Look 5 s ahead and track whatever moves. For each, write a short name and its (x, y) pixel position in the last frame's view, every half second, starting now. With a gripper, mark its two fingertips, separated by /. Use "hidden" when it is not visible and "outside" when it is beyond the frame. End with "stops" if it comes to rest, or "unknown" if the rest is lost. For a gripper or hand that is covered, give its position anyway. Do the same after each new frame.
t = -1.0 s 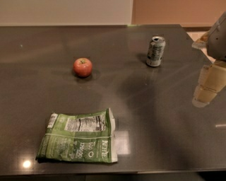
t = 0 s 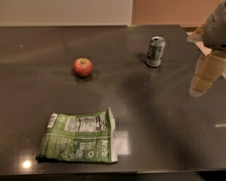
robot gripper: (195, 94)/(189, 39) (176, 66)/(177, 33) (163, 57)/(169, 36) (163, 58)/(170, 39) (164, 59)/(172, 42) (168, 60)/(176, 43) (172, 59)/(179, 42) (176, 61)/(184, 41) (178, 60)/(187, 37) (182, 62)/(190, 35) (190, 63)/(197, 33)

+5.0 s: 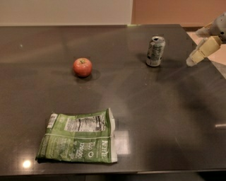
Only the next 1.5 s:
robot gripper: (190, 63)/(197, 33) (201, 66)/(202, 32) (213, 74)/(207, 25) (221, 81)/(211, 19)

